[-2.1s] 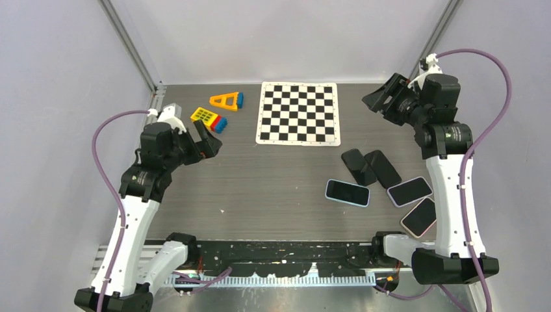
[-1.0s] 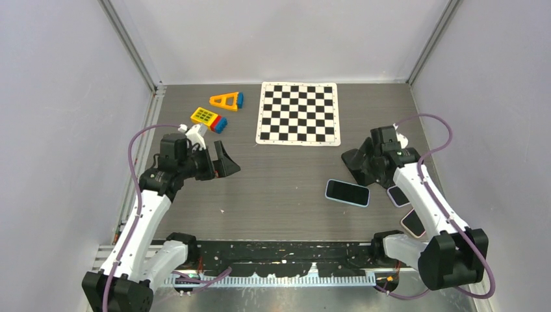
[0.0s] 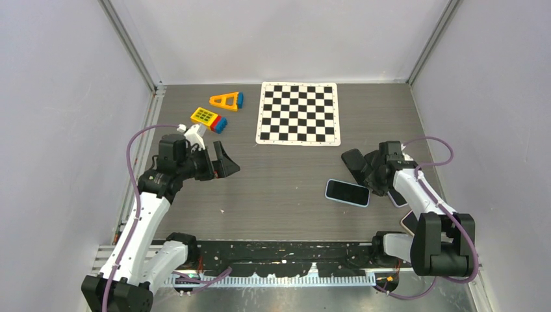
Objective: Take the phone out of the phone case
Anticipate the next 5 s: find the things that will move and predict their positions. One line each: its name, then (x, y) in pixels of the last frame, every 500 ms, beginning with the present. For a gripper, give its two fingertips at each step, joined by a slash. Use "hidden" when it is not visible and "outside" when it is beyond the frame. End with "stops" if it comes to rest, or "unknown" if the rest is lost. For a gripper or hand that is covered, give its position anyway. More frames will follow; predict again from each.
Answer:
black smartphone: (348, 193) (348, 193) (348, 193) (348, 193) (343, 193) (330, 190) (330, 190) (331, 190) (329, 192) (325, 192) (323, 190)
light blue phone case: (348, 193) (348, 193) (348, 193) (348, 193) (343, 193) (330, 190) (330, 190) (331, 190) (329, 192) (325, 192) (323, 190)
robot's right gripper: (368, 187)/(374, 191) (367, 190)/(371, 193) (367, 192)/(370, 195) (365, 187)/(380, 202) (355, 188)/(363, 201) (339, 185)/(357, 199) (330, 180)/(354, 186) (326, 181)/(349, 187) (321, 192)/(344, 199) (313, 201)/(338, 203) (314, 200)/(334, 202)

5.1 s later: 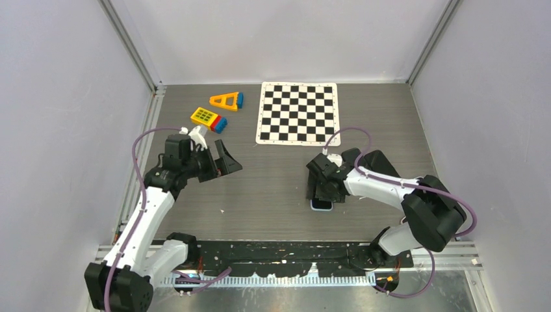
black smartphone: (322, 190) (294, 183) (270, 179) (269, 179) (269, 175) (263, 140) (266, 137) (263, 134) (265, 129) (264, 124) (264, 120)
light blue phone case: (322, 190) (294, 183) (270, 179) (269, 179) (269, 175) (263, 140) (266, 137) (263, 134) (265, 129) (264, 124) (264, 120)
robot's left gripper: (222, 172)/(241, 166) (245, 174)/(260, 164) (257, 178)/(272, 167) (266, 173)/(270, 169) (271, 167)/(272, 166) (271, 127)/(272, 127) (274, 124)/(274, 123) (272, 120)/(273, 119) (269, 115)/(269, 114) (265, 108)/(265, 107) (263, 107)/(263, 105)
robot's right gripper: (311, 198)/(331, 200) (276, 186)/(292, 190) (263, 185)/(279, 188) (262, 185)/(277, 188) (266, 178)/(282, 180) (274, 164)/(281, 164) (271, 161)/(274, 160) (270, 158)/(271, 158) (267, 150)/(270, 152) (261, 143)/(264, 145) (261, 141)/(262, 141)

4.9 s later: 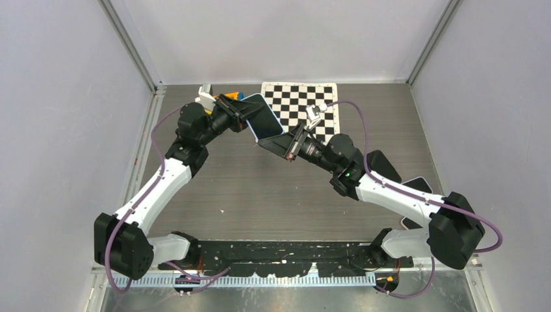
black smartphone: (263, 120) (266, 123) (264, 129) (262, 135) (256, 137) (253, 147) (250, 147) (249, 143) (250, 149) stops
light blue phone case: (263, 120) (266, 123) (264, 129) (262, 135) (256, 137) (253, 147) (250, 147) (249, 143) (250, 149) stops
robot's left gripper: (263, 107)/(263, 105) (264, 112)/(264, 108) (262, 117)/(263, 113) (258, 126)/(259, 124) (261, 122)/(262, 121) (261, 136)/(262, 137) (261, 136)/(261, 137) (261, 131)/(261, 131) (262, 139)/(263, 138) (258, 138)/(259, 137) (257, 137)/(258, 136)
robot's right gripper: (260, 141)/(261, 142) (262, 144)/(264, 143) (264, 151)/(267, 149) (270, 162)/(277, 157) (279, 165)/(286, 159) (267, 179)/(272, 169) (260, 176)/(261, 172) (259, 172)/(259, 172) (265, 163)/(267, 161) (263, 172)/(271, 164) (261, 162)/(271, 161)

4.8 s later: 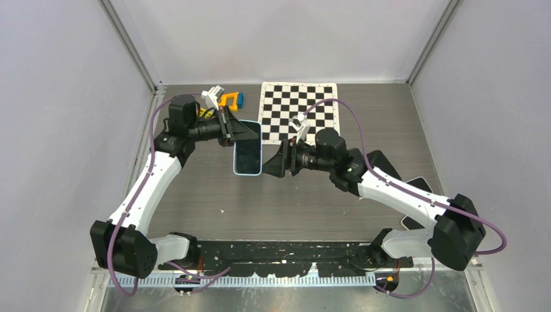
black smartphone: (248, 147) (248, 148) (249, 148) (249, 150) (249, 151) (249, 152) (247, 148) (244, 143) (243, 139) (242, 135) (241, 129)
light blue phone case: (248, 147) (248, 148) (249, 148) (249, 150) (249, 151) (249, 153) (247, 148) (244, 144) (243, 139) (242, 135) (241, 130)
robot's left gripper: (257, 137)/(258, 135) (256, 137)/(258, 136) (258, 136)/(259, 135) (261, 138)/(261, 137) (261, 141)/(262, 140) (263, 142)/(263, 140) (259, 138)/(259, 136) (257, 134)/(257, 132) (250, 128)/(250, 125) (249, 123)/(249, 121) (248, 117)/(247, 115)
robot's right gripper: (260, 168)/(270, 164) (265, 158)/(270, 158) (263, 163)/(265, 161) (260, 171)/(260, 171) (254, 176)/(254, 176) (249, 180)/(249, 180) (252, 177)/(259, 169) (251, 164)/(252, 164) (250, 157)/(251, 157) (252, 153)/(252, 153) (252, 147)/(254, 147)

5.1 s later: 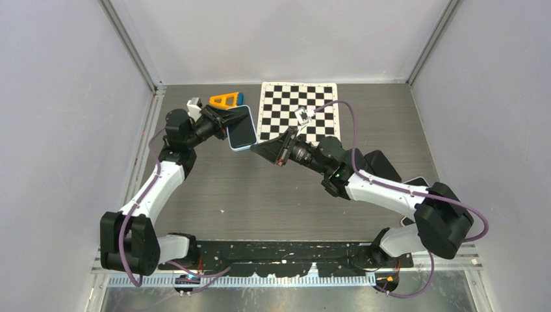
black smartphone: (241, 128) (241, 129) (243, 133) (245, 137) (245, 137) (245, 137) (252, 132) (261, 120) (272, 110) stops
light blue phone case: (241, 128) (241, 129) (243, 133) (245, 137) (245, 137) (245, 138) (252, 132) (261, 120) (272, 111) stops
robot's left gripper: (248, 116)/(247, 113) (252, 113)/(252, 111) (255, 119)/(255, 117) (255, 124)/(255, 121) (253, 126)/(252, 123) (251, 124)/(251, 121) (256, 123)/(256, 121) (254, 138)/(261, 130) (246, 145)/(257, 139) (251, 138)/(259, 133) (252, 132)/(258, 127)
robot's right gripper: (254, 147)/(255, 146) (279, 156)/(280, 156) (277, 152)/(279, 150) (256, 163)/(257, 162) (252, 155)/(254, 154) (250, 149)/(253, 150) (249, 147)/(251, 149) (255, 139)/(255, 140) (271, 123)/(271, 123) stops

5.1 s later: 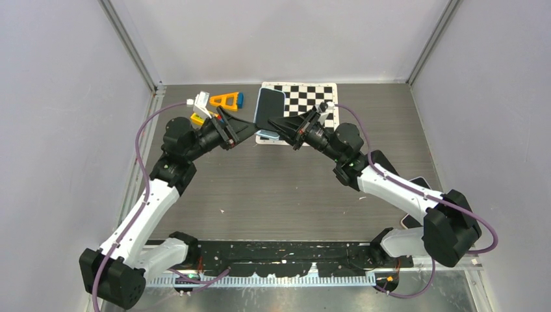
black smartphone: (269, 112) (267, 121) (267, 134) (266, 148) (258, 159) (237, 161) (210, 161) (203, 161) stops
light blue phone case: (269, 114) (252, 122) (220, 137) (196, 154) (183, 159) stops
robot's left gripper: (253, 130)/(259, 124) (249, 132)/(250, 132) (208, 142)/(209, 142) (182, 155)/(183, 155) (168, 162)/(172, 162) (151, 150)/(175, 147) (168, 141)/(189, 130) (176, 142)/(196, 130) (163, 136)/(183, 121) (158, 132)/(179, 117) (165, 133)/(187, 119)
robot's right gripper: (269, 121)/(269, 122) (266, 132)/(266, 133) (267, 147)/(268, 147) (267, 159)/(267, 160) (258, 167)/(258, 168) (235, 171)/(236, 172) (207, 173)/(208, 173) (188, 166)/(201, 173) (193, 168)/(212, 172) (192, 171)/(211, 168) (214, 170)/(234, 166)

